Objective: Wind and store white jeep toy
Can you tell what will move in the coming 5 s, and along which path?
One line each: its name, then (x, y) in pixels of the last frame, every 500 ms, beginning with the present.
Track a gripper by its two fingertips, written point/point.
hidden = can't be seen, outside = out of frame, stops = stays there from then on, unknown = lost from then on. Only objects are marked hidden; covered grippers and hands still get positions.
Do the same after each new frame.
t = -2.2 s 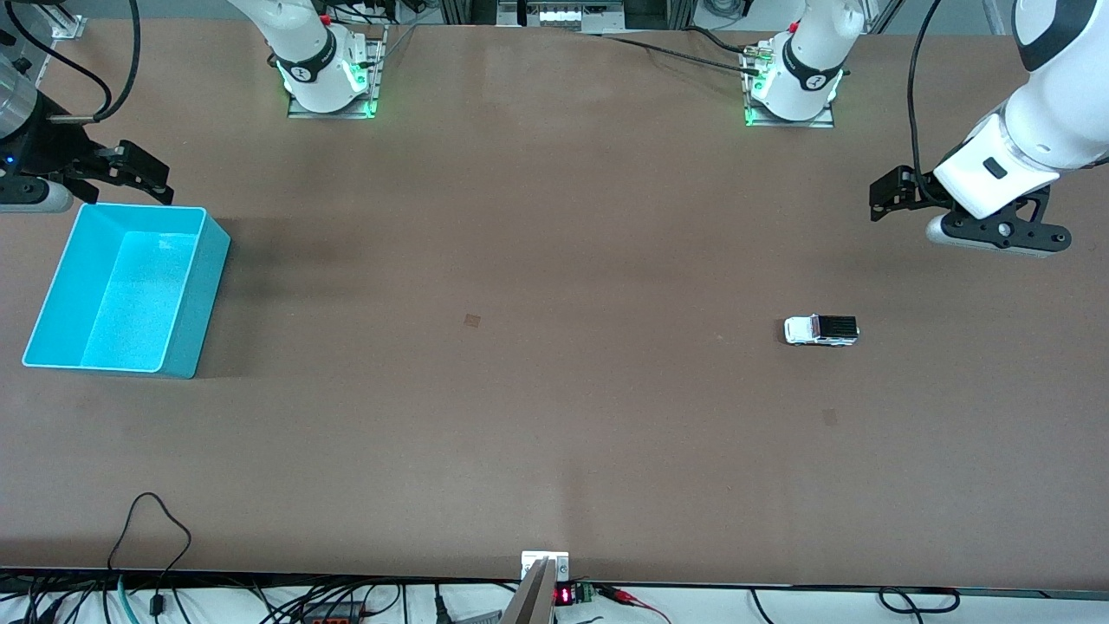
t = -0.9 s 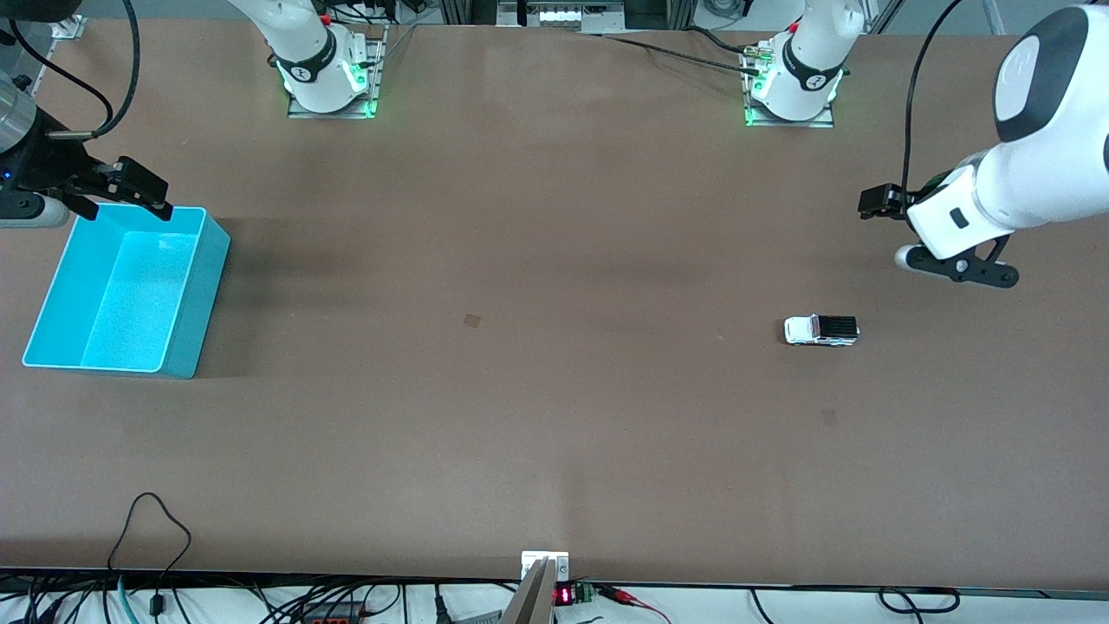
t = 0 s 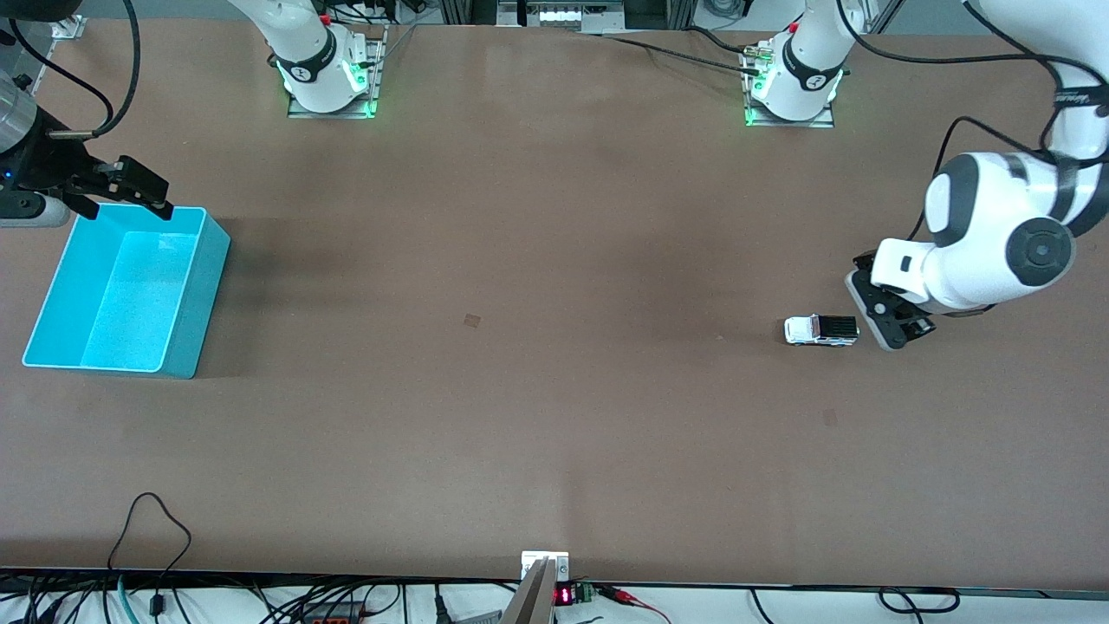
white toy jeep: (821, 329) (821, 329) (821, 329) (823, 329) (830, 329) (852, 331) (899, 335) (930, 337) (945, 338) (945, 336) (920, 334)
robot's left gripper: (856, 279)/(882, 323) (833, 298)/(845, 343) (826, 310)/(832, 346) (829, 318)/(831, 340) (835, 318)/(836, 340) (851, 319)/(854, 341) (911, 324)/(914, 346) (938, 325)/(943, 347) (954, 326)/(959, 348) (939, 319)/(944, 352) (954, 315)/(956, 360)

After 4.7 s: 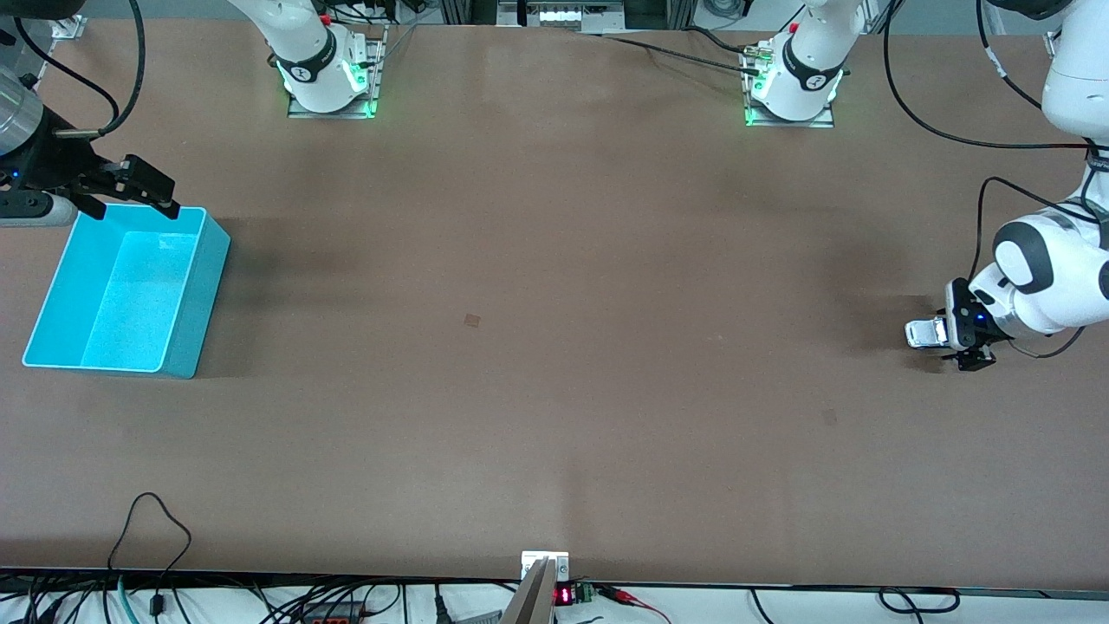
white toy jeep: (943, 335) (908, 333) (831, 334) (701, 337) (562, 340) (403, 342) (279, 345) (250, 346) (232, 347) stops
robot's left gripper: (942, 315)/(946, 356) (959, 313)/(963, 359) (958, 295)/(971, 345) (928, 285)/(956, 331) (895, 274)/(942, 307) (897, 257)/(962, 266) (941, 244)/(1010, 247) (945, 219)/(1014, 222) (946, 217)/(1014, 220) (932, 215)/(1003, 220) (934, 199)/(1005, 203)
robot's right gripper: (106, 213)/(173, 213) (106, 213)/(173, 213) (106, 213)/(173, 213) (106, 213)/(173, 212) (107, 212)/(174, 211) (107, 212)/(174, 211) (106, 211)/(174, 211) (107, 211)/(174, 211) (136, 230)/(197, 210) (178, 303)/(211, 257) (200, 350)/(217, 303)

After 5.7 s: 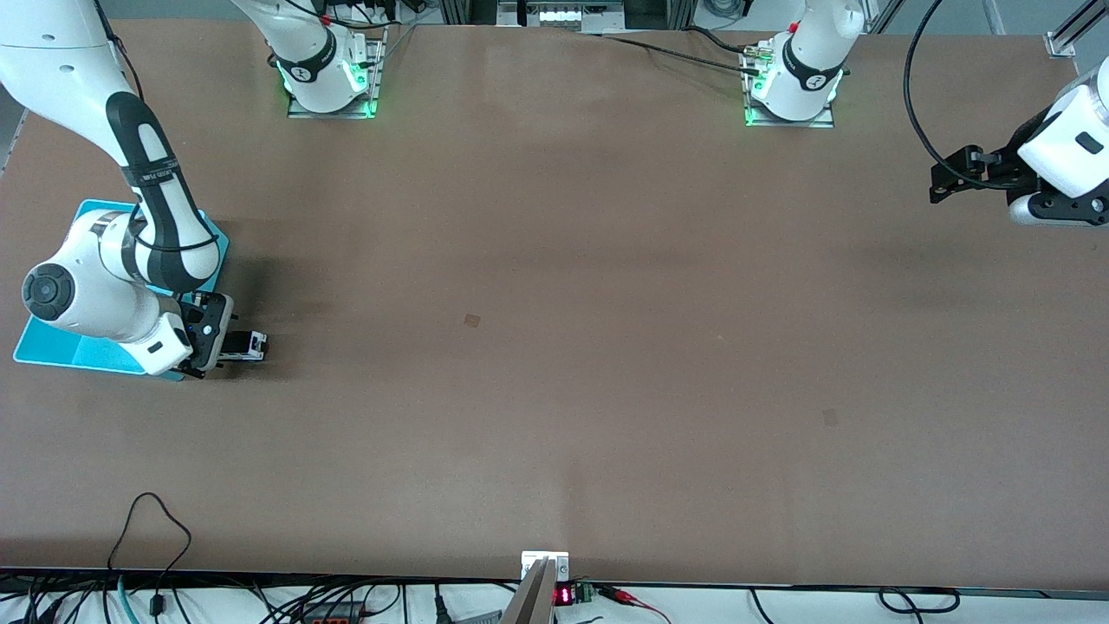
white toy jeep: (232, 347) (232, 347) (222, 364) (180, 346) (133, 319) (105, 296) (129, 282) (139, 275) stops
robot's left gripper: (934, 197)/(1004, 200) (938, 198)/(1008, 200) (940, 216)/(1009, 218) (938, 230)/(1007, 232) (914, 229)/(982, 234) (893, 228)/(961, 235) (904, 225)/(974, 232) (911, 216)/(981, 222) (914, 214)/(984, 220) (916, 211)/(986, 217) (927, 203)/(996, 207)
robot's right gripper: (216, 363)/(230, 318) (231, 358)/(238, 329) (224, 377)/(231, 352) (170, 377)/(188, 351) (81, 335)/(110, 318) (93, 302)/(120, 297) (121, 289)/(146, 288) (127, 274)/(151, 274) (116, 272)/(149, 272) (77, 273)/(127, 265) (73, 283)/(129, 265)

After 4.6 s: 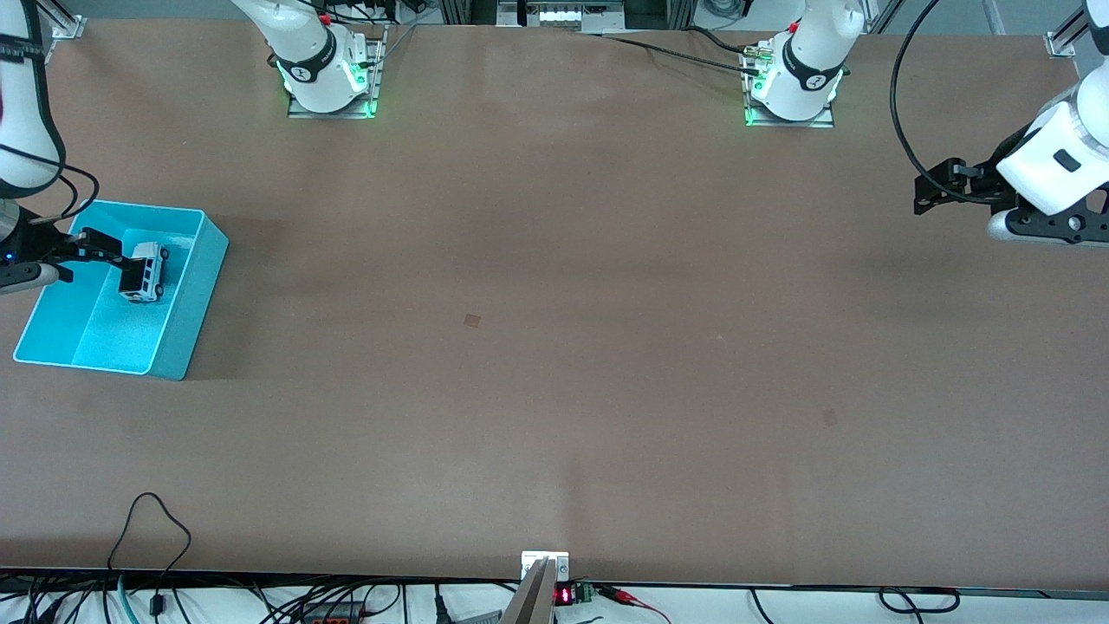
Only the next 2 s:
robot's left gripper: (919, 208)/(989, 213) (933, 203)/(1001, 207) (938, 201)/(1005, 205) (948, 201)/(1015, 203) (946, 199)/(1014, 202)
robot's right gripper: (73, 275)/(124, 264) (77, 282)/(134, 263) (96, 248)/(159, 236) (93, 203)/(159, 203) (76, 187)/(144, 186)

